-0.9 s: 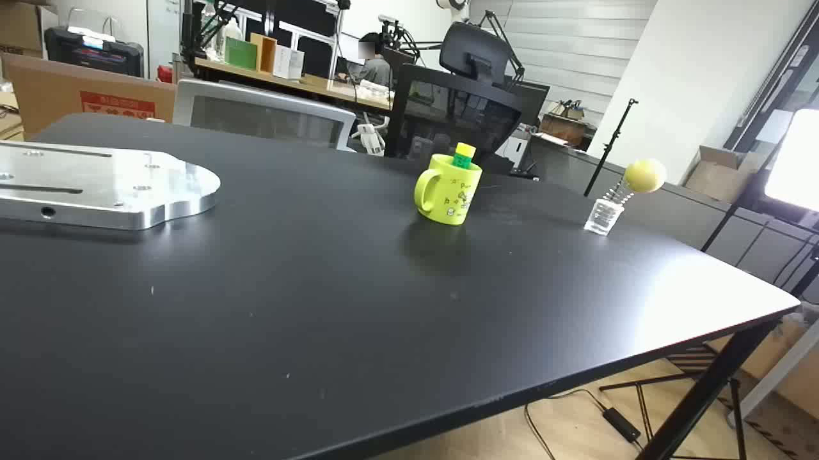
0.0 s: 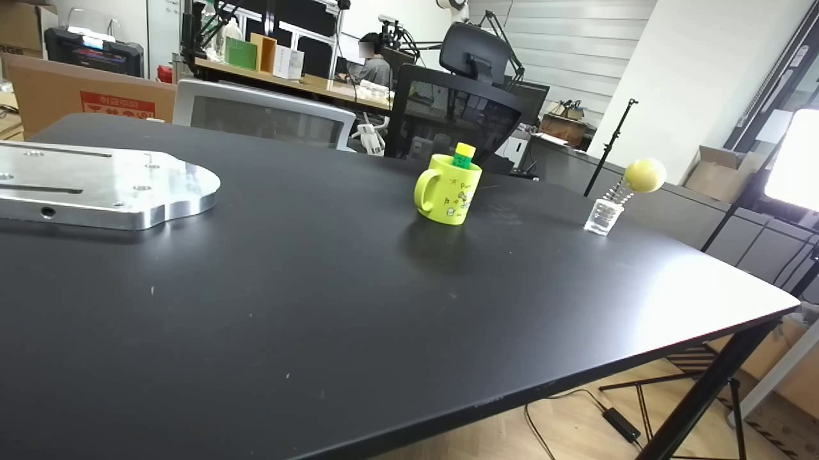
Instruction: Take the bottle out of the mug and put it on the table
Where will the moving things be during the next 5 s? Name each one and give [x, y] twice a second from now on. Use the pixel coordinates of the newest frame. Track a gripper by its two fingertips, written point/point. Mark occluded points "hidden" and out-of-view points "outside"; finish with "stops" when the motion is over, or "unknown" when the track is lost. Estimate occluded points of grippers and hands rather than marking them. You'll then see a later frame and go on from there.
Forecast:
green bottle with yellow cap: [454, 181] [454, 181] [454, 181] [454, 181] [454, 181] [463, 182] [474, 167] [524, 104] [617, 74] [679, 96] [704, 125]
gripper: outside [701, 17]/outside [576, 64]/[545, 43] [504, 103]/[468, 87] [477, 139]/[440, 131] [480, 162]/[457, 160] [491, 154]/[476, 153] [537, 83]/[523, 79] [645, 44]/[631, 39] [704, 80]/[689, 77] [729, 110]/[712, 106]

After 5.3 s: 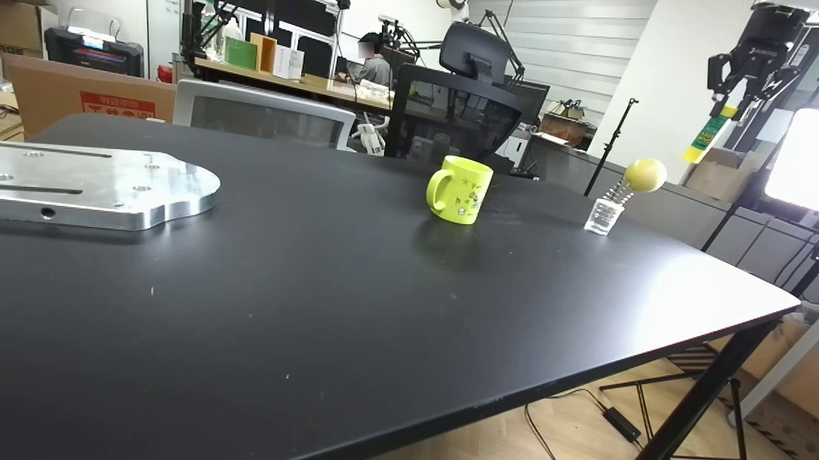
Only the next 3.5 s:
green bottle with yellow cap: [710, 134] [707, 149] [684, 154] [659, 158] [646, 172] [643, 184] [639, 196] [635, 207]
gripper: [732, 121]/[714, 117] [729, 135]/[710, 131] [720, 140]/[703, 137] [680, 143]/[665, 139] [661, 160]/[647, 155] [657, 178]/[643, 173] [653, 190]/[638, 186] [650, 200]/[636, 196]

